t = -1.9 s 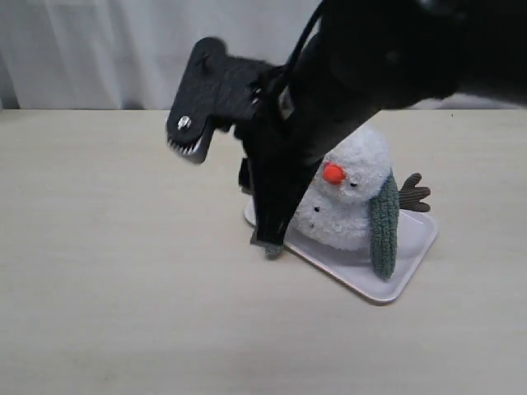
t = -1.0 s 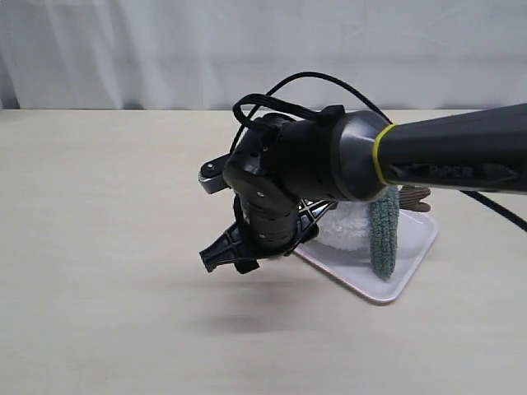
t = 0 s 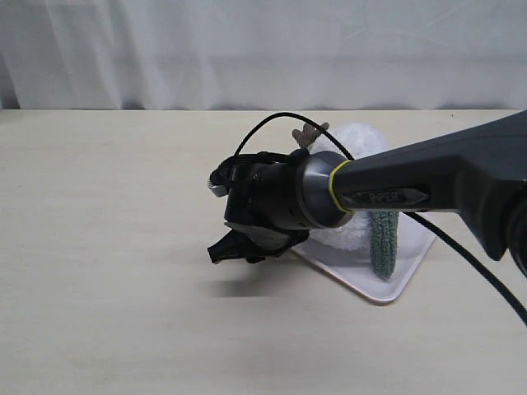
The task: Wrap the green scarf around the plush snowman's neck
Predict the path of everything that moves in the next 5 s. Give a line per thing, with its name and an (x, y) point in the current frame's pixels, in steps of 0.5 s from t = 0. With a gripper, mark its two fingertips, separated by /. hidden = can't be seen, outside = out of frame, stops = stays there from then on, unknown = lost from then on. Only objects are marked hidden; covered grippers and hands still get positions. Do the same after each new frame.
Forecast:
green knitted scarf: (339, 217) (339, 217) (342, 217) (347, 217) (351, 218) (352, 219) (348, 218) (345, 217) stops
robot's right gripper: (260, 248)/(289, 236) (280, 232)/(283, 230) (297, 232)/(300, 229) (334, 244)/(336, 241) (349, 261)/(351, 258) (350, 263)/(354, 259) (347, 278)/(372, 250) (370, 265)/(412, 246) (353, 262)/(395, 254) (369, 271)/(409, 258) (365, 283)/(404, 270)

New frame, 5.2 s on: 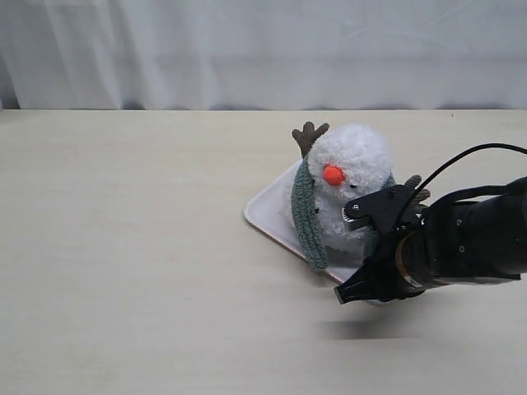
green knitted scarf: (342, 217) (338, 217) (332, 214) (329, 215) (328, 216) (331, 217) (335, 219) stops
robot's right gripper: (371, 281)/(387, 274) (360, 273)/(363, 272) (330, 262)/(333, 261) (300, 256)/(302, 256) (306, 269)/(324, 266) (291, 276)/(325, 270) (240, 275)/(268, 263) (272, 221)/(299, 196) (454, 185)/(501, 186) (392, 216)/(418, 214) (375, 227)/(398, 225)

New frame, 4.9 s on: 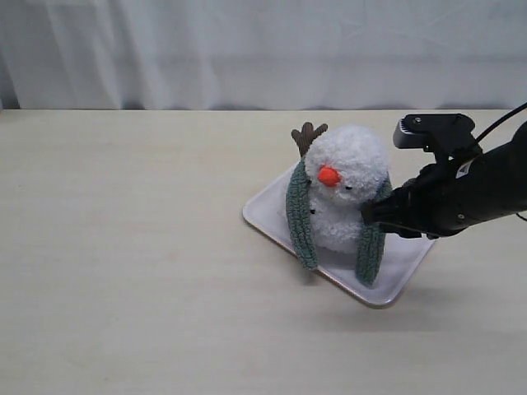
robot's right gripper: (379, 225)/(404, 223) (359, 231)/(382, 229) (340, 222)/(362, 221) (350, 232)/(354, 232) (353, 237)/(355, 236) (352, 240)/(355, 239) (336, 240)/(362, 238) (349, 172)/(377, 166) outside outside outside

